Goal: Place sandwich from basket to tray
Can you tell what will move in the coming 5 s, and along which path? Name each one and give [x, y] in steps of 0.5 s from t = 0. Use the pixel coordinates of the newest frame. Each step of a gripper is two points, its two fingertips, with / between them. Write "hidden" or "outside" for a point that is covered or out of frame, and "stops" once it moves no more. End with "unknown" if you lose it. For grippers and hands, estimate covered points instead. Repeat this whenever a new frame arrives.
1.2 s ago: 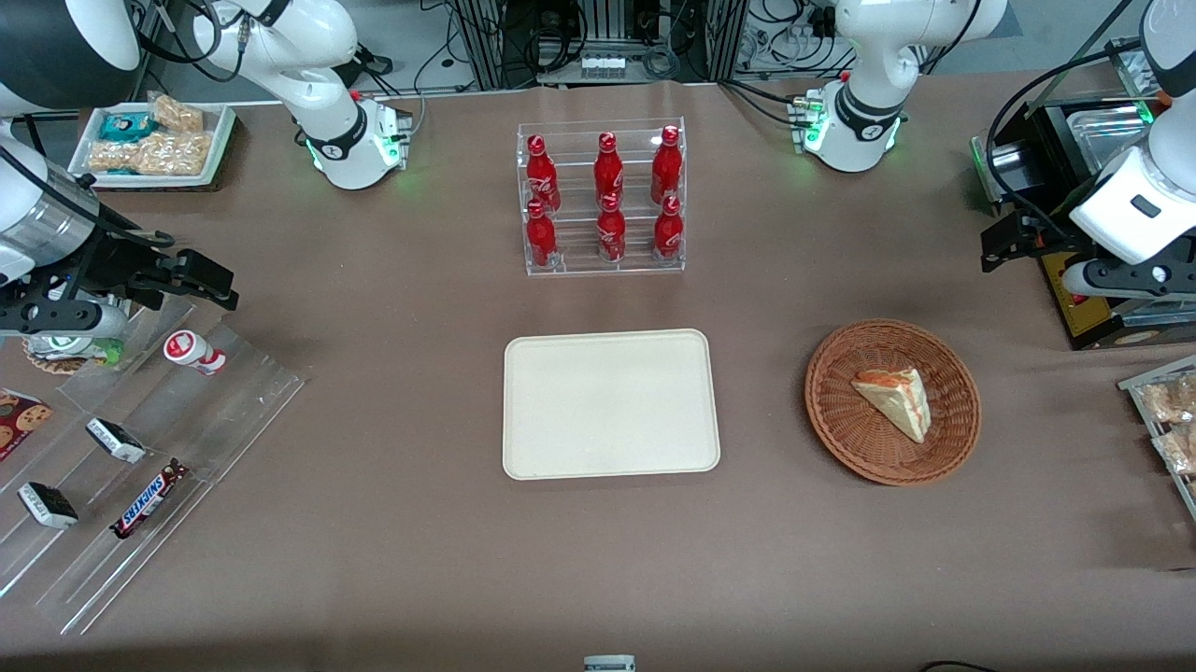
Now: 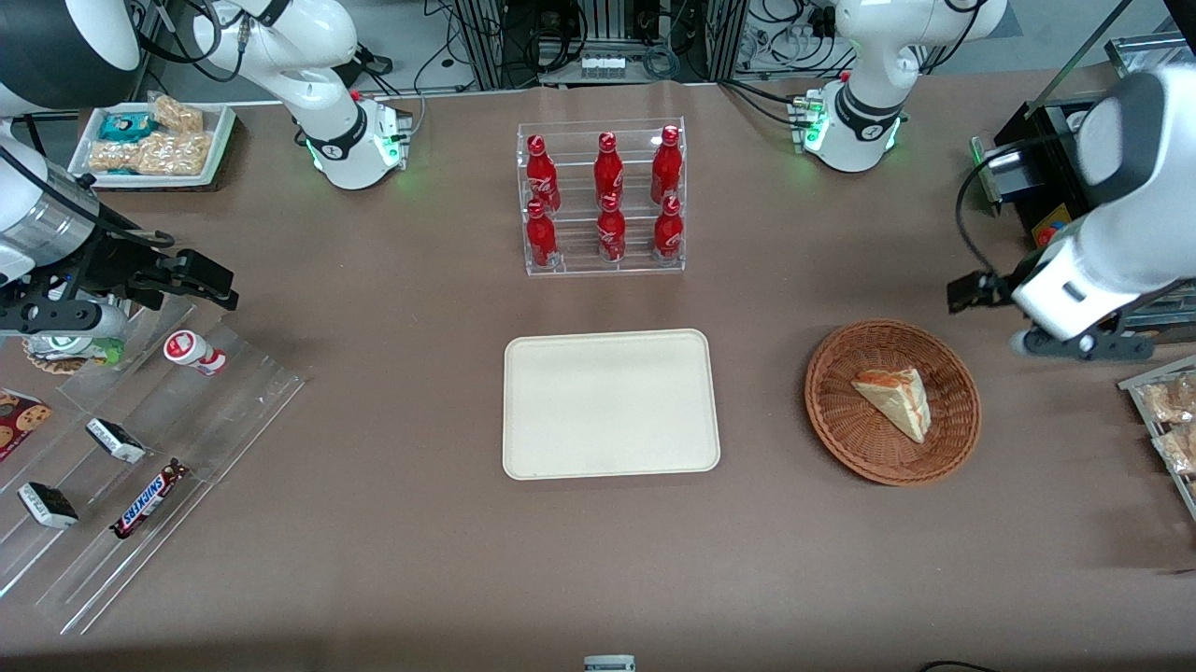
triangular sandwich: [897, 399] [897, 399] [897, 399] [896, 399] [883, 402] [791, 410] [670, 415] [629, 411] [615, 405] stops
gripper: [954, 306]/[1023, 310] [914, 363]/[970, 359] [907, 399]/[943, 368] [891, 408]/[913, 374] [896, 399]/[905, 386] [793, 394]/[800, 390] [662, 397]/[670, 396] [614, 389]/[622, 388] [594, 394]/[631, 389] [631, 365]/[692, 350] [779, 394]/[838, 368]

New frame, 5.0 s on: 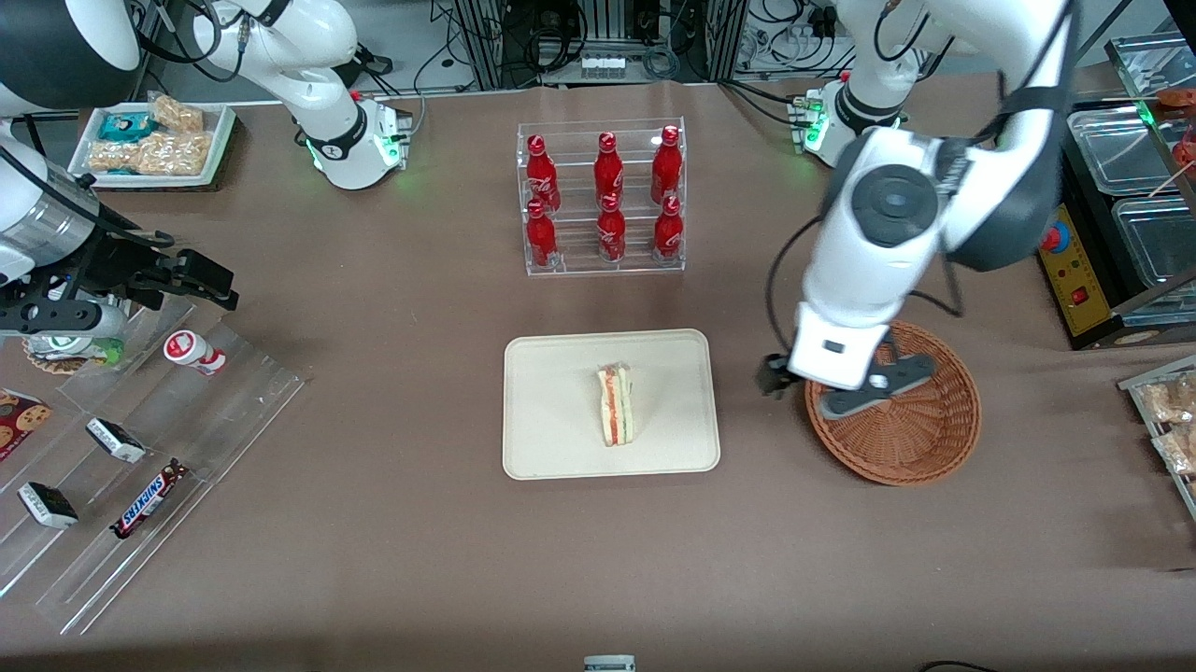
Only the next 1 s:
gripper: [776, 394]/[835, 368] [915, 352]/[980, 331] [1010, 291]/[1085, 283]

